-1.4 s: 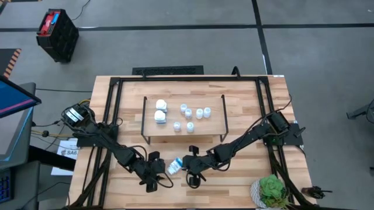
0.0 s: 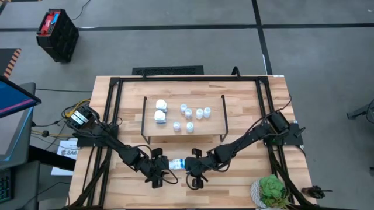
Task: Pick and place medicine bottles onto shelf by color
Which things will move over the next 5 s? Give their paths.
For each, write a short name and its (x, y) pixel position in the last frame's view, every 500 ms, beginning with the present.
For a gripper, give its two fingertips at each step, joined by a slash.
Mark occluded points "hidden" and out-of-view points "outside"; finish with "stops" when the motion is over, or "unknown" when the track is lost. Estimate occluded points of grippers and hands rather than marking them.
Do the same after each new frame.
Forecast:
large white medicine bottle with blue label: (176, 164) (175, 164) (176, 164) (178, 165) (180, 165) (181, 164) (182, 162) stops
robot's left gripper: (169, 168)/(169, 173) (168, 167)/(169, 172) (169, 166)/(169, 170) (174, 168)/(174, 173) (178, 164)/(178, 169) (185, 161)/(185, 166) (185, 160)/(185, 165) (182, 158)/(181, 163) (165, 154)/(165, 162) (161, 159)/(164, 171) (167, 157)/(172, 168)
robot's right gripper: (186, 174)/(186, 171) (183, 167)/(183, 163) (183, 164)/(183, 160) (185, 166)/(185, 162) (187, 166)/(187, 163) (190, 167)/(190, 164) (189, 167)/(189, 164) (192, 167)/(193, 164) (203, 170)/(202, 166) (218, 151)/(218, 147) (244, 122)/(243, 118)

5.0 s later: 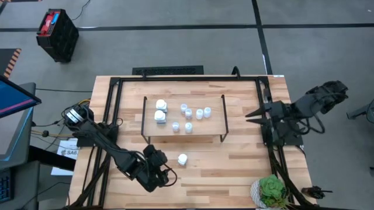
large white medicine bottle with blue label: (182, 160) (182, 160) (182, 160) (182, 160) (182, 160) (182, 159) hidden hidden (167, 156) (158, 140) (158, 129)
robot's left gripper: (167, 157)/(172, 168) (171, 169)/(176, 180) (182, 169)/(189, 179) (179, 162)/(187, 170) (178, 157)/(186, 165) (178, 153)/(187, 161) (181, 155)/(186, 161) (177, 160)/(179, 165) (168, 155)/(170, 161) (150, 131)/(152, 136) (156, 125)/(157, 130)
robot's right gripper: (244, 122)/(243, 118) (251, 123)/(250, 118) (253, 121)/(252, 117) (263, 116)/(262, 111) (268, 116)/(267, 112) stops

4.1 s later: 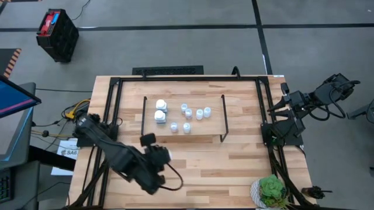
large white medicine bottle with blue label: (167, 156) (155, 136) (160, 129) (162, 126) stops
robot's left gripper: (165, 153)/(167, 159) (150, 129)/(152, 134) (159, 124)/(160, 129) (162, 124)/(162, 129) (162, 121)/(163, 129) stops
robot's right gripper: (268, 116)/(267, 112) (268, 116)/(267, 112) (268, 116)/(267, 112) (268, 116)/(267, 112) (268, 116)/(267, 112) (268, 116)/(267, 112) (268, 116)/(267, 112) (268, 116)/(267, 112) (266, 117)/(265, 113) (241, 124)/(241, 120) (234, 122)/(234, 119)

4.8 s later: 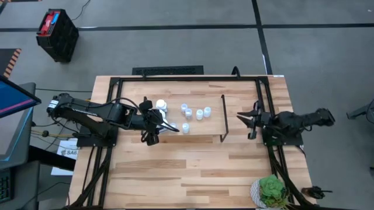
robot's left gripper: (161, 119)/(163, 127) (161, 119)/(163, 127) (161, 119)/(163, 127) (161, 119)/(163, 127) (161, 118)/(163, 126) (161, 118)/(163, 126) (161, 117)/(163, 127) (162, 115)/(165, 126) (165, 114)/(168, 127) (148, 116)/(147, 129) (161, 112)/(163, 124)
robot's right gripper: (237, 116)/(238, 113) (233, 123)/(233, 119) stops

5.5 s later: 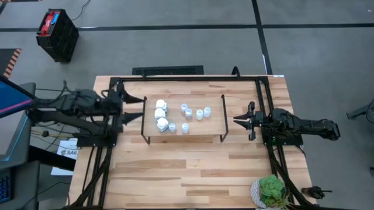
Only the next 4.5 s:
robot's left gripper: (145, 102)/(146, 113) (133, 101)/(134, 111) (139, 110)/(139, 120) (139, 115)/(139, 125) (140, 119)/(138, 130) (140, 119)/(139, 128) (144, 120)/(142, 131) (146, 120)/(145, 131) stops

